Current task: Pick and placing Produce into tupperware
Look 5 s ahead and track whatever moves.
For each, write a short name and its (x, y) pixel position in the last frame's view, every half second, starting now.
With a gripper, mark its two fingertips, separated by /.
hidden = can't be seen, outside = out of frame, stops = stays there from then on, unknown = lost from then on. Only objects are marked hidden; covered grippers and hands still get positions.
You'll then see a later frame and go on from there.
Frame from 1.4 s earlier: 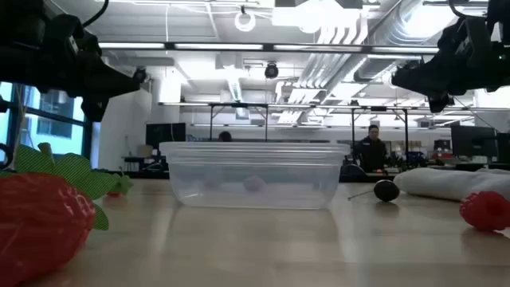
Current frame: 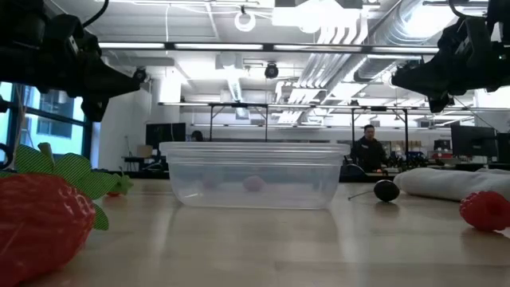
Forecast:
robot's left gripper: (138, 74)/(138, 73) (138, 74)/(138, 73) (139, 72)/(139, 72) (140, 68)/(140, 68) (146, 75)/(146, 75) (203, 82)/(202, 79) (218, 135)/(211, 135) (218, 161)/(211, 164) (225, 161)/(218, 165) stops
robot's right gripper: (391, 83)/(391, 83) (391, 83)/(391, 83) (391, 83)/(391, 83) (390, 78)/(390, 78) (389, 46)/(389, 46) (372, 29)/(373, 31) (376, 5)/(377, 11) (376, 12)/(377, 18) stops

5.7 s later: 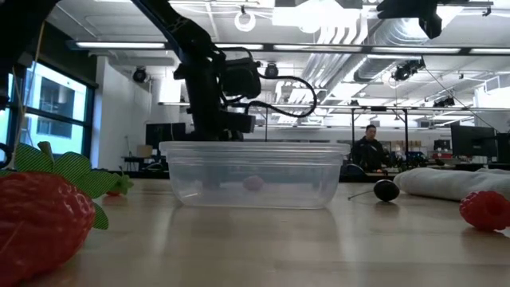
red strawberry with green leaves: (210, 181) (211, 181) (216, 173) (239, 136) (248, 96) (250, 113) (233, 159) (245, 183) stops
robot's left gripper: (221, 173)/(214, 177) (218, 177)/(214, 179) (234, 163)/(234, 163) (249, 122)/(249, 122) (262, 69)/(262, 69) (267, 101)/(267, 101) (253, 133)/(253, 133) (248, 138)/(249, 136) (229, 90)/(234, 88) (177, 49)/(182, 49) (159, 21)/(164, 19)
robot's right gripper: (375, 12)/(376, 18) (373, 14)/(374, 20) (373, 14)/(374, 20) (374, 15)/(375, 21) (374, 16)/(375, 21) (374, 15)/(375, 21) (375, 14)/(375, 19) (375, 12)/(375, 17) (362, 3)/(362, 9) (375, 58)/(375, 63) (360, 117)/(360, 120)

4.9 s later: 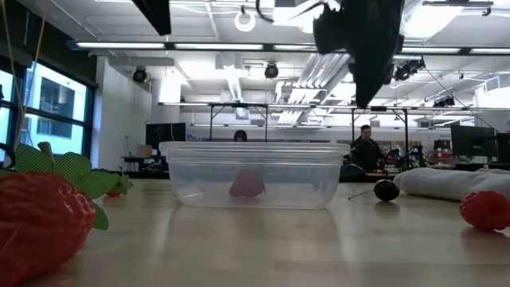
dark cherry with stem: (386, 191) (386, 191) (386, 191) (386, 191) (386, 191) (373, 167) (340, 108) (311, 110) (294, 125) (286, 175) (285, 187)
robot's left gripper: (161, 23)/(167, 22) (156, 19)/(162, 17) (156, 19)/(163, 17) (157, 19)/(165, 17) (157, 19)/(164, 17) (157, 19)/(165, 17) (158, 19)/(165, 17) (158, 19)/(165, 17) (158, 19)/(165, 17) (157, 21)/(165, 18) (149, 87)/(138, 79)
robot's right gripper: (361, 105)/(362, 109) (367, 141)/(367, 146) (354, 148)/(353, 152) (369, 185)/(364, 186) (367, 206)/(362, 204) (365, 199)/(365, 199) (337, 104)/(337, 104) (288, 105)/(288, 105) (273, 111)/(273, 111) (267, 95)/(267, 102) (285, 41)/(285, 47)

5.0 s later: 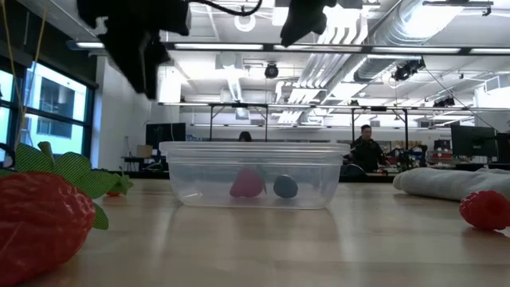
small strawberry with stem: (116, 185) (116, 185) (116, 185) (119, 179) (135, 159) (206, 84) (213, 121) (203, 187) stops
robot's left gripper: (149, 87)/(138, 79) (122, 137)/(86, 130) (133, 161)/(99, 161) (120, 169)/(112, 170) (150, 133)/(150, 133) (229, 38)/(229, 38) (240, 98)/(240, 98) (244, 107)/(241, 106) (209, 84)/(211, 83) (180, 44)/(187, 40) (169, 43)/(175, 39)
robot's right gripper: (285, 41)/(285, 47) (288, 39)/(289, 45) (288, 41)/(290, 47) (289, 42)/(291, 48) (290, 43)/(291, 48) (294, 45)/(295, 50) (312, 7)/(314, 13) (319, 2)/(321, 9) (330, 30)/(333, 35) (311, 106)/(314, 107) (305, 153)/(308, 154)

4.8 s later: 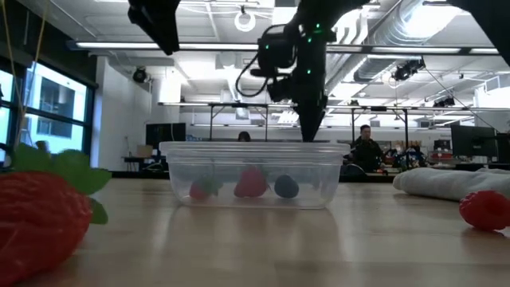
red strawberry with green leaves: (251, 183) (251, 183) (251, 183) (251, 183) (251, 183) (251, 183) (251, 183) (251, 183) (251, 183) (248, 183) (240, 183)
dark cherry with stem: (286, 187) (286, 187) (286, 187) (286, 187) (286, 187) (286, 187) (286, 187) (286, 187) (286, 187) (292, 187) (297, 187)
plump red strawberry: (317, 181) (317, 181) (317, 181) (317, 181) (317, 181) (317, 181) (298, 132) (278, 84) (276, 120) (264, 185) (262, 186)
robot's left gripper: (169, 43)/(175, 39) (169, 43)/(175, 39) (170, 42)/(178, 38) (171, 42)/(178, 38) (171, 42)/(178, 38) (171, 42)/(179, 38) (171, 42)/(179, 38) (172, 42)/(179, 39) (172, 42)/(178, 39) (172, 42)/(178, 39) (192, 45)/(200, 39)
robot's right gripper: (306, 144)/(309, 143) (304, 154)/(307, 155) (313, 175)/(315, 175) (307, 177)/(309, 176) (307, 184)/(309, 183) (308, 185)/(308, 185) (294, 129)/(294, 129) (257, 60)/(257, 60) (252, 114)/(252, 114) (259, 124)/(261, 129) (283, 85)/(287, 92)

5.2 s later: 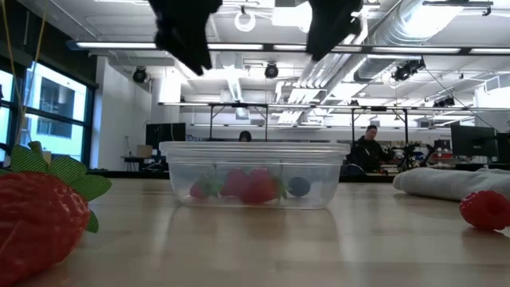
pinkish-red grape: hidden hidden hidden hidden hidden (252, 122) (239, 117) (230, 117) (210, 170) (209, 185) (210, 186)
robot's left gripper: (202, 64)/(210, 58) (243, 119)/(252, 116) (251, 157)/(263, 158) (244, 173)/(257, 173) (252, 175)/(253, 175) (258, 95)/(260, 94) (241, 75)/(241, 72) (231, 108)/(231, 105) (230, 112)/(228, 102) (202, 82)/(202, 78) (178, 52)/(184, 47)
robot's right gripper: (310, 56)/(315, 62) (350, 4)/(356, 13) (357, 3)/(361, 11) outside/(367, 5) outside/(367, 5) outside/(368, 6) outside/(368, 6) outside/(368, 6) outside/(368, 6) outside/(365, 10) (395, 21)/(404, 34)

